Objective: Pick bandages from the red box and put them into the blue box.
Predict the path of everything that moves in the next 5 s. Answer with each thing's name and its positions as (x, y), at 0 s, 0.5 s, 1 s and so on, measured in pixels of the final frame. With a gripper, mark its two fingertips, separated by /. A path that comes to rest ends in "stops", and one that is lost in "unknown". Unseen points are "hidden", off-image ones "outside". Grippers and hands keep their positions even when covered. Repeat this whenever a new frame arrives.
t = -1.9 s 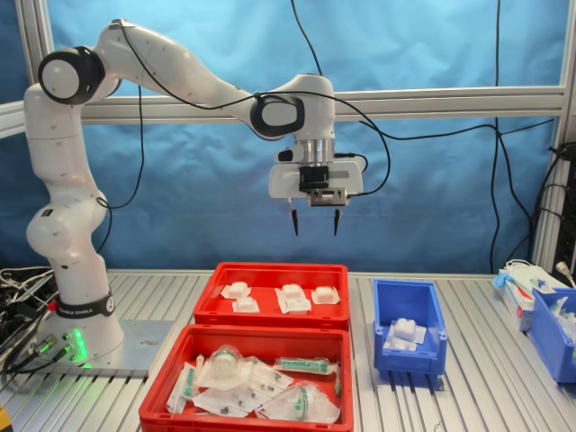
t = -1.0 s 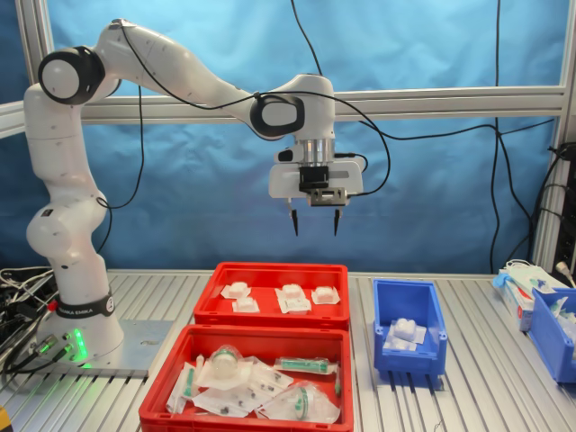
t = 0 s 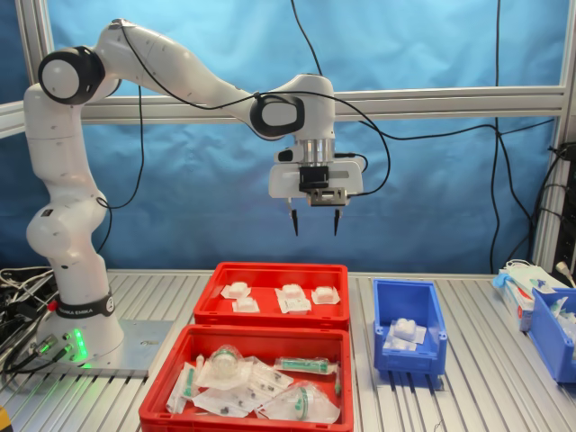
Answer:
gripper: (299, 229)/(335, 229) (299, 229)/(335, 229) (299, 229)/(335, 229) (299, 229)/(335, 229) (299, 229)/(335, 229) (298, 231)/(333, 231) (304, 243)/(339, 243) (309, 258)/(342, 258) (308, 256)/(340, 255) (307, 251)/(338, 249) (304, 256)/(334, 255)

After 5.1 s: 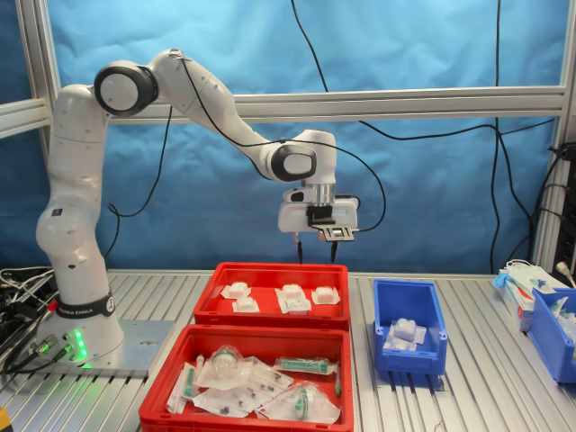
gripper: (303, 258)/(333, 257) (296, 269)/(326, 269) (291, 282)/(321, 280) (292, 290)/(322, 287) (291, 304)/(320, 302) (288, 307)/(317, 305) (286, 305)/(314, 302) (284, 303)/(312, 300) (283, 300)/(310, 297) (281, 303)/(308, 301) (284, 305)/(307, 302)

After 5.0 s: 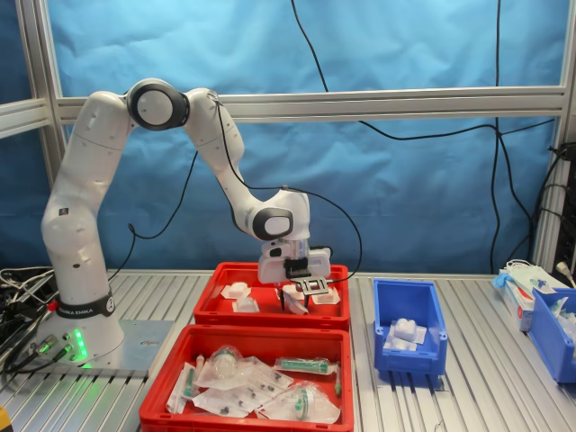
white wrapped bandage: (295, 304) (296, 302) (296, 302) (300, 303) (311, 284) (340, 253) (372, 227) (393, 235) (403, 251) (410, 266) (417, 277)
gripper: (284, 305)/(307, 302) (289, 305)/(303, 303) (294, 304)/(299, 304) (299, 307)/(303, 306) (310, 287)/(315, 287) (340, 254)/(346, 253) (372, 226)/(378, 225) (393, 237)/(399, 235) (404, 261)/(410, 260) (410, 279)/(416, 278) (414, 278)/(420, 277)

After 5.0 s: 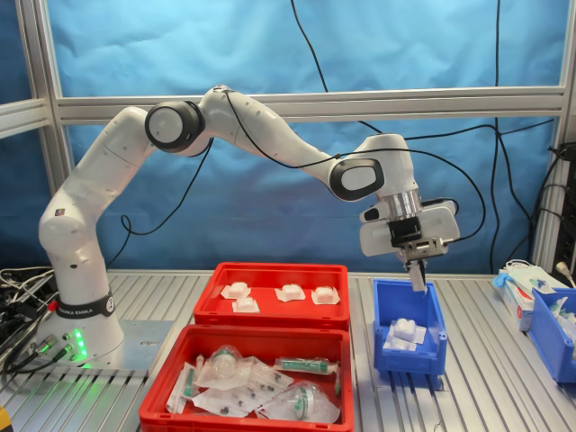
white wrapped bandage: (417, 277) (419, 275) (418, 275) (410, 276) (404, 294) (398, 312) (394, 323) stops
gripper: (414, 278)/(420, 277) (416, 277)/(422, 276) (414, 277)/(425, 275) (407, 278)/(433, 273) (401, 279)/(438, 272) (401, 279)/(439, 272) (401, 279)/(439, 272) (391, 265)/(428, 260) (376, 236)/(413, 232) (341, 217)/(377, 214) (313, 218)/(348, 216)

